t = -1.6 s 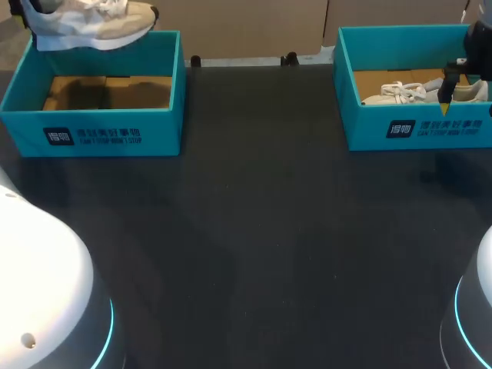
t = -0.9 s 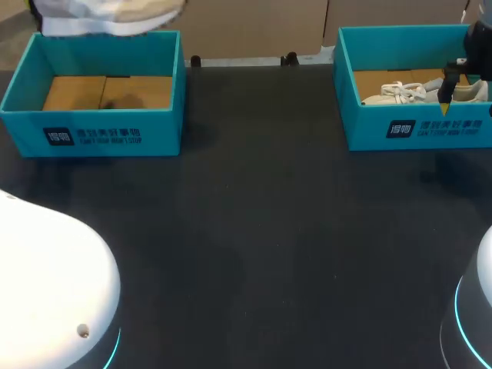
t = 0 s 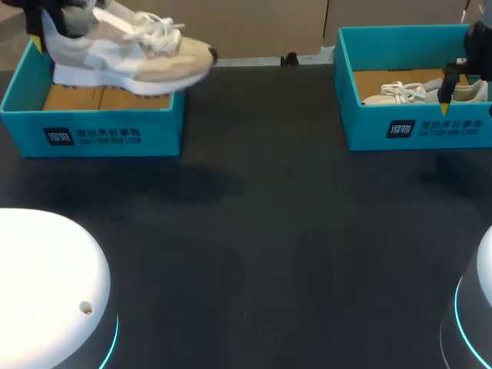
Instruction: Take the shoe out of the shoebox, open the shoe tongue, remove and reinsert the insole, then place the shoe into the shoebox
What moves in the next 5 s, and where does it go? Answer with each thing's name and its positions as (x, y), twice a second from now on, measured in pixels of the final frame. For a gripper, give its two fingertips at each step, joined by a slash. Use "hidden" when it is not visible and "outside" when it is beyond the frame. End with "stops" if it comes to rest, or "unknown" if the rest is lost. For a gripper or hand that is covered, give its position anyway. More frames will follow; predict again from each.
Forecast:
beige and white sneaker: (127, 52) (155, 82) (191, 119) (245, 175) (260, 184) (291, 230) (299, 242) (306, 254) (311, 259) stops
robot's left gripper: (53, 51)/(44, 50) (99, 95)/(89, 94) (111, 115)/(101, 113) (169, 165)/(160, 163) (180, 165)/(171, 163) (218, 222)/(209, 220) (229, 232)/(220, 231) (232, 248)/(224, 247) (238, 252)/(230, 250) (248, 253)/(230, 251) (269, 237)/(225, 240)

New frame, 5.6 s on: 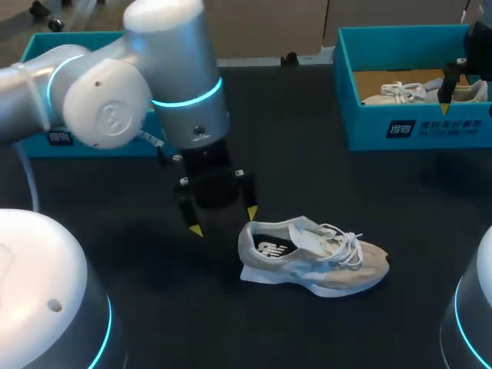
robot's left gripper: (248, 218)/(204, 232) (209, 202)/(171, 228) (197, 203)/(168, 235) (183, 215)/(164, 248) (182, 217)/(170, 250) (179, 228)/(173, 264) (192, 233)/(190, 269) (214, 230)/(212, 266) (234, 234)/(232, 269) (243, 238)/(241, 271) (249, 237)/(248, 271)

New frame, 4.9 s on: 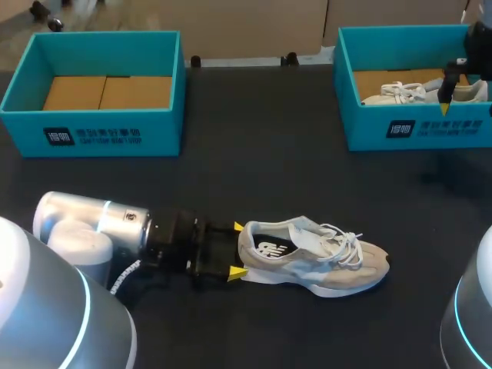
robot's left gripper: (248, 238)/(246, 271) (253, 237)/(251, 270) (257, 237)/(255, 271) (263, 239)/(259, 272) (267, 240)/(263, 273) (271, 242)/(268, 275) (273, 244)/(271, 276) stops
robot's right gripper: (444, 114)/(486, 116) (444, 114)/(486, 116) (444, 114)/(487, 116) (444, 114)/(486, 116) (444, 114)/(486, 116) (444, 114)/(486, 116) (444, 114)/(487, 116) (444, 114)/(487, 116) (419, 118)/(463, 124) (393, 141)/(439, 149) (395, 143)/(441, 151)

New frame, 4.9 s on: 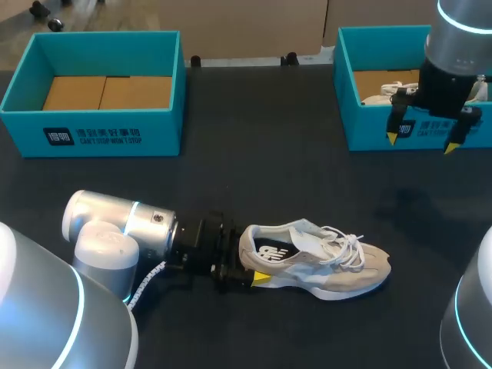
beige and white sneaker: (314, 261) (314, 248) (313, 244) stops
robot's left gripper: (273, 246)/(271, 277) (272, 234)/(272, 266) stops
robot's right gripper: (395, 143)/(441, 150) (395, 143)/(441, 151) (395, 143)/(441, 151) (395, 143)/(441, 151) (362, 166)/(409, 173) (345, 178)/(392, 186) (318, 198)/(366, 197) (281, 208)/(327, 204) (274, 218)/(317, 210) (285, 229)/(325, 217) (302, 229)/(331, 219)

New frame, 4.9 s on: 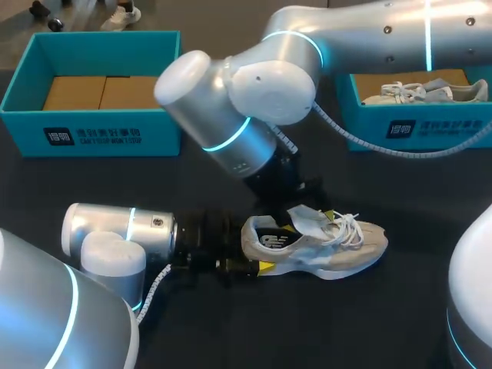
robot's right gripper: (299, 230)/(331, 220) (316, 222)/(334, 217) (332, 217)/(334, 217) (357, 214)/(359, 214) (372, 218)/(374, 218) (383, 227)/(385, 227) (386, 234)/(405, 235) (395, 211)/(415, 212) (385, 191)/(400, 189) (349, 180)/(349, 180) (331, 175)/(331, 175)

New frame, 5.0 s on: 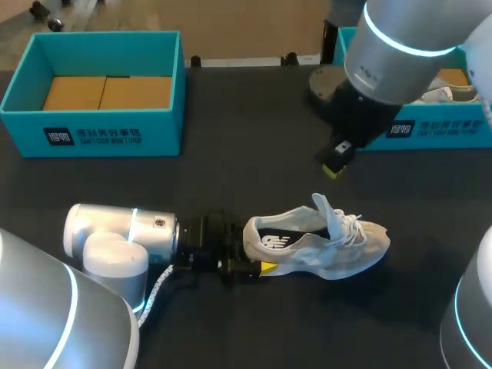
robot's right gripper: (331, 175)/(331, 175) (298, 192)/(298, 192) (293, 198)/(293, 198) (284, 208)/(284, 208) (280, 211)/(280, 211) (276, 214)/(276, 214) (289, 225)/(289, 225) (293, 229)/(293, 229) (291, 233)/(291, 233) (303, 234)/(303, 234) (306, 242)/(305, 230)

